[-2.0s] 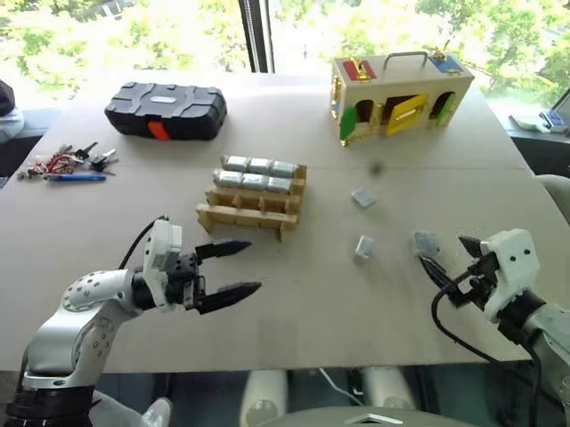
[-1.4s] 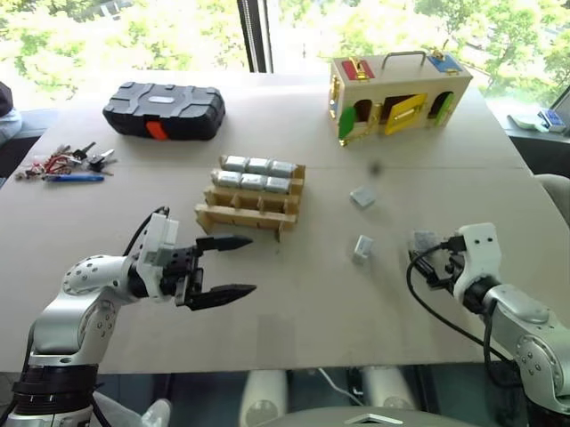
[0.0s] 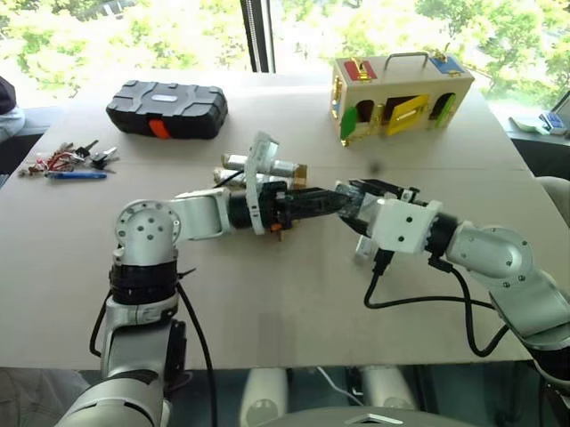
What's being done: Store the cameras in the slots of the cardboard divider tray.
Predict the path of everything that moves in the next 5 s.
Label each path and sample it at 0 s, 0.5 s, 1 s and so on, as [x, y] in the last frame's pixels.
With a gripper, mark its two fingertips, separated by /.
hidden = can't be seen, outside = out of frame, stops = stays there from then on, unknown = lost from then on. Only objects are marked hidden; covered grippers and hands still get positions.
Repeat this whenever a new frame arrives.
small silver camera: [350, 200] [323, 191] [237, 168] [231, 178] [228, 184] [227, 186] [222, 184] [222, 186] [226, 189] [227, 192] [223, 194]
left gripper: [350, 201]/[344, 194] [333, 192]/[326, 186] [246, 174]/[237, 162] [235, 186]/[230, 169] [232, 192]/[228, 175] [230, 195]/[227, 177] [227, 193]/[226, 176] [228, 196]/[227, 177] [235, 184]/[232, 156] [243, 205]/[239, 169] [249, 255]/[244, 215]
right gripper: [338, 213]/[349, 181] [336, 217]/[352, 176] [359, 229]/[388, 180] [358, 236]/[387, 187] [357, 245]/[382, 190] [354, 244]/[379, 189] [354, 249]/[376, 191] [355, 251]/[376, 193] [356, 251]/[377, 194] [355, 249]/[379, 204] [351, 245]/[380, 220]

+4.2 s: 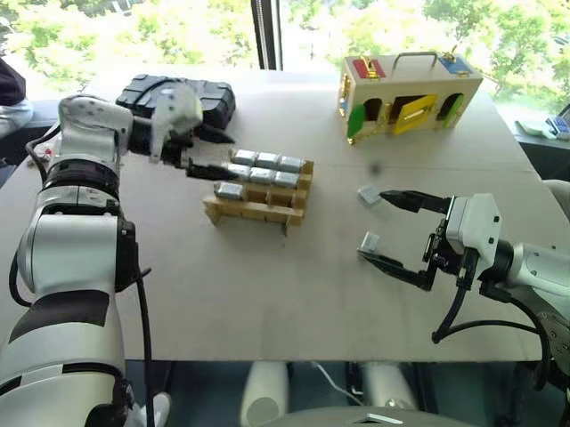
small silver camera: [229, 190] [225, 192] [222, 194] [220, 195] [217, 196] [216, 197] [216, 197] [213, 197] stops
small silver camera: [368, 245] [365, 245] [362, 245] [364, 243] [367, 238] [360, 226] [303, 198] [236, 184] [237, 185] [232, 191] [233, 198]
small silver camera: [369, 196] [365, 195] [362, 195] [362, 195] [362, 195] [360, 195] hidden hidden hidden [354, 195] [354, 195]
left gripper: [240, 175]/[236, 141] [246, 225]/[241, 188] [252, 276]/[246, 234] [249, 291]/[243, 248] [247, 295]/[238, 253] [237, 283]/[223, 245] [209, 254]/[186, 227] [184, 243]/[158, 222] [177, 251]/[151, 230] [172, 254]/[146, 231] [174, 256]/[148, 233]
right gripper: [357, 251]/[379, 194] [353, 247]/[380, 210] [349, 244]/[381, 226] [352, 245]/[377, 233] [359, 242]/[376, 231] [354, 233]/[367, 220] [299, 207]/[310, 190] [234, 196]/[243, 177] [236, 196]/[244, 179] [232, 201]/[240, 184] [235, 206]/[241, 190]

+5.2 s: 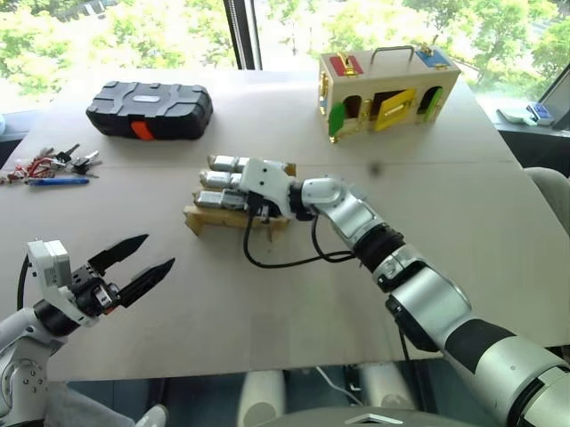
left gripper: [175, 257]/[149, 234] [184, 253]/[159, 228] [191, 251]/[168, 227] [190, 255]/[167, 231] [190, 257]/[167, 232] [192, 258]/[168, 233] [192, 263]/[168, 238] [193, 263]/[168, 239] [194, 261]/[170, 236] [195, 259]/[171, 234] [206, 261]/[186, 231]
right gripper: [237, 208]/[241, 192] [237, 211]/[244, 194] [242, 214]/[247, 196] [241, 214]/[247, 196] [241, 212]/[247, 195] [241, 207]/[246, 191] [242, 209]/[247, 191] [240, 209]/[246, 191] [243, 206]/[246, 189] [246, 204]/[248, 187] [302, 197]/[318, 181]

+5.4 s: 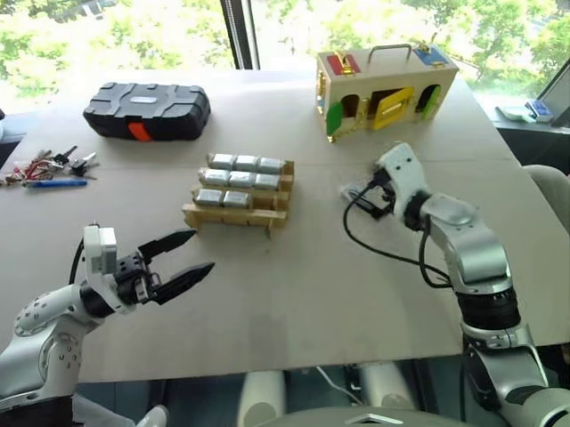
small silver camera: [210, 196] [210, 196] [210, 196] hidden hidden hidden [224, 192] stops
small silver camera: [237, 199] [237, 199] [237, 199] hidden hidden hidden [250, 196] stops
small silver camera: [353, 194] [353, 194] [347, 193] [334, 191] [320, 188] [315, 174] [285, 163] [281, 182] [275, 194] [275, 199] [275, 199]
left gripper: [216, 262]/[198, 230] [224, 261]/[209, 226] [244, 249]/[230, 218] [287, 217]/[273, 198] [322, 190]/[310, 182] [322, 178]/[312, 171] [286, 171]/[281, 154] [280, 190]/[277, 172] [273, 200]/[273, 183] [283, 176]/[281, 148] [248, 234]/[224, 214]
right gripper: [346, 192]/[374, 176] [346, 201]/[371, 186] [338, 205]/[357, 187] [325, 204]/[339, 179] [312, 203]/[322, 172] [299, 206]/[319, 156] [351, 220]/[376, 173] [357, 225]/[384, 178] [362, 228]/[391, 182] [362, 228]/[391, 182] [409, 237]/[447, 209]

